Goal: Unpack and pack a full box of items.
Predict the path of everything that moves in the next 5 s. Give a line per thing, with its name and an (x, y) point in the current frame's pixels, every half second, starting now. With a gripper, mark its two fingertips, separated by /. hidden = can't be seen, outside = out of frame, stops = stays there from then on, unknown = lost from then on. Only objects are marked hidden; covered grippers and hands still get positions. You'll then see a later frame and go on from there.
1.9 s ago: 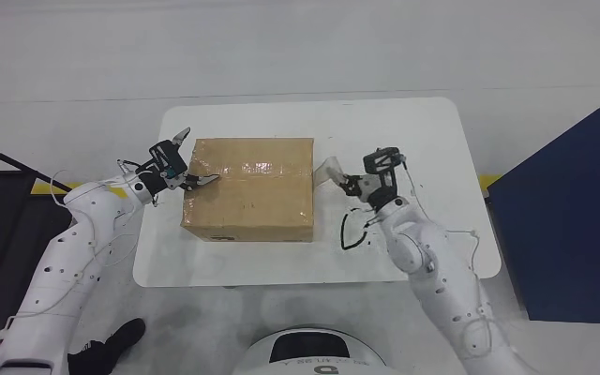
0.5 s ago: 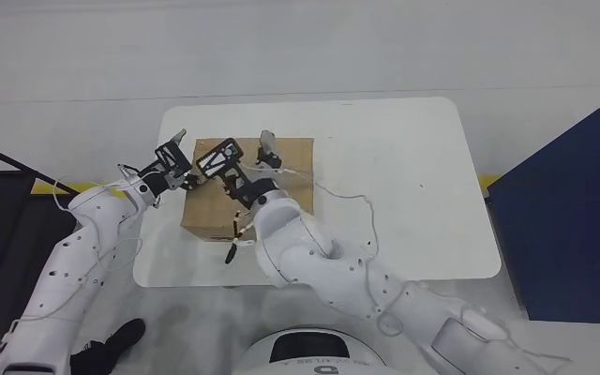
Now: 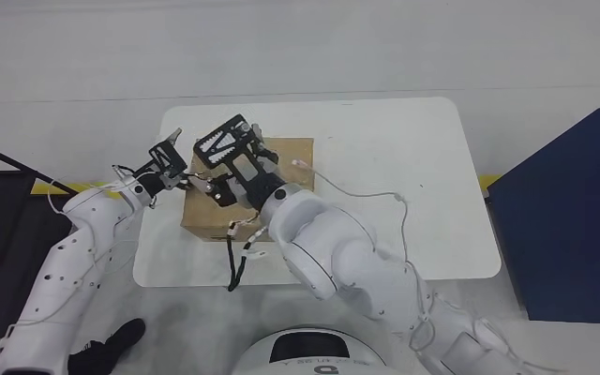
robot's left gripper: (175, 126)/(212, 174) (171, 126)/(209, 174) (181, 135)/(214, 183) (176, 136)/(210, 183) (176, 135)/(210, 183) (178, 135)/(212, 182) (178, 135)/(212, 182) (165, 130)/(204, 177) (97, 124)/(153, 163) (92, 122)/(151, 161) (143, 145)/(178, 190)
robot's right gripper: (187, 181)/(254, 132) (212, 170)/(275, 142) (273, 165)/(308, 168) (290, 156)/(321, 166) (280, 153)/(312, 165) (277, 155)/(309, 166) (278, 153)/(310, 163) (271, 156)/(303, 165) (261, 161)/(292, 173) stops

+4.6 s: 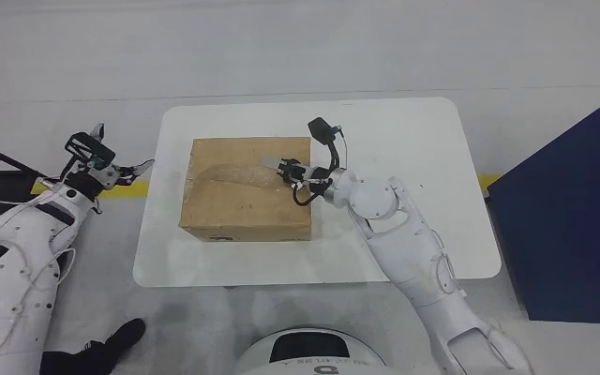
robot's left gripper: (96, 122)/(154, 162) (160, 152)/(190, 195) (181, 162)/(201, 206) (178, 167)/(199, 214) (185, 172)/(202, 213) (200, 191)/(200, 192) (179, 183)/(179, 183) (171, 176)/(172, 176) (171, 174)/(172, 174) (150, 151)/(178, 184) (161, 162)/(169, 178)

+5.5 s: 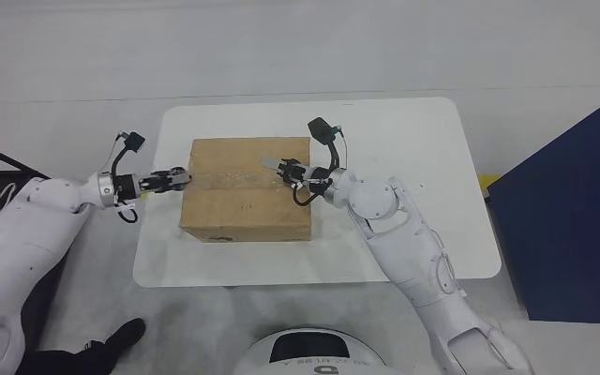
robot's left gripper: (189, 177)/(192, 176) (186, 177)/(186, 177) (182, 177)/(188, 176) (182, 180)/(187, 179) (182, 182)/(186, 180) (178, 183)/(186, 181) stops
robot's right gripper: (259, 160)/(291, 172) (259, 160)/(291, 172) (259, 160)/(291, 172) (259, 160)/(291, 172) (259, 160)/(291, 172) (258, 161)/(290, 176) (241, 158)/(273, 176) (217, 162)/(254, 179) (206, 161)/(247, 182) (187, 154)/(230, 177) (172, 153)/(217, 175)

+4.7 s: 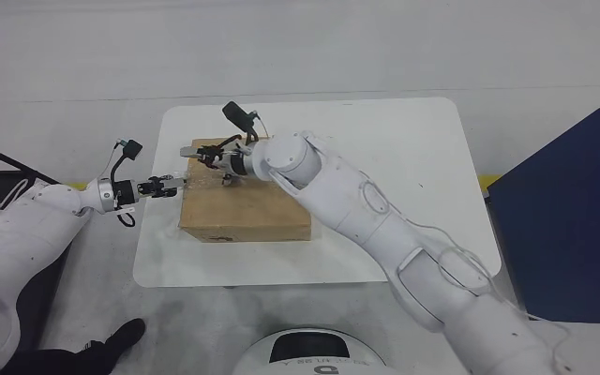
brown cardboard box: (247, 188) (247, 188) (247, 188) (251, 188) (262, 187) (268, 187) stops
clear packing tape strip: (247, 180) (247, 180) (247, 180) (250, 179) (261, 177) (268, 176) stops
robot's left gripper: (175, 184)/(184, 181) (168, 181)/(177, 178) (166, 192)/(181, 185) (180, 190)/(199, 185) (194, 185)/(216, 183) (198, 182)/(220, 180) (184, 181)/(202, 181) (141, 161)/(151, 159) (136, 162)/(143, 157) stops
robot's right gripper: (179, 151)/(223, 174) (169, 153)/(215, 175) (163, 155)/(210, 176) (165, 153)/(210, 175) (169, 149)/(213, 173) (169, 142)/(210, 165) (221, 128)/(241, 149) (315, 122)/(320, 146) (329, 126)/(330, 147) stops

